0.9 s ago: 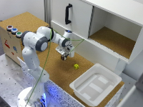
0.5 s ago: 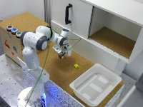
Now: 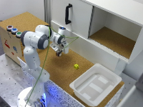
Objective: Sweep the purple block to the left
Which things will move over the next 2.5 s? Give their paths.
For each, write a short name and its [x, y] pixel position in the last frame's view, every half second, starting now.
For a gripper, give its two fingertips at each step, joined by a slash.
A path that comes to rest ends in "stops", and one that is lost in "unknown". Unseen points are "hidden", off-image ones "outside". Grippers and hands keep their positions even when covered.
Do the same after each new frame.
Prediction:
purple block: [58, 54] [55, 53] [53, 53] [52, 52] [51, 51] [51, 51]
gripper: [61, 52]/[61, 52] [58, 50]/[58, 50] [57, 51]/[57, 51] [54, 50]/[54, 50] [54, 49]/[54, 49] [57, 46]/[57, 46]

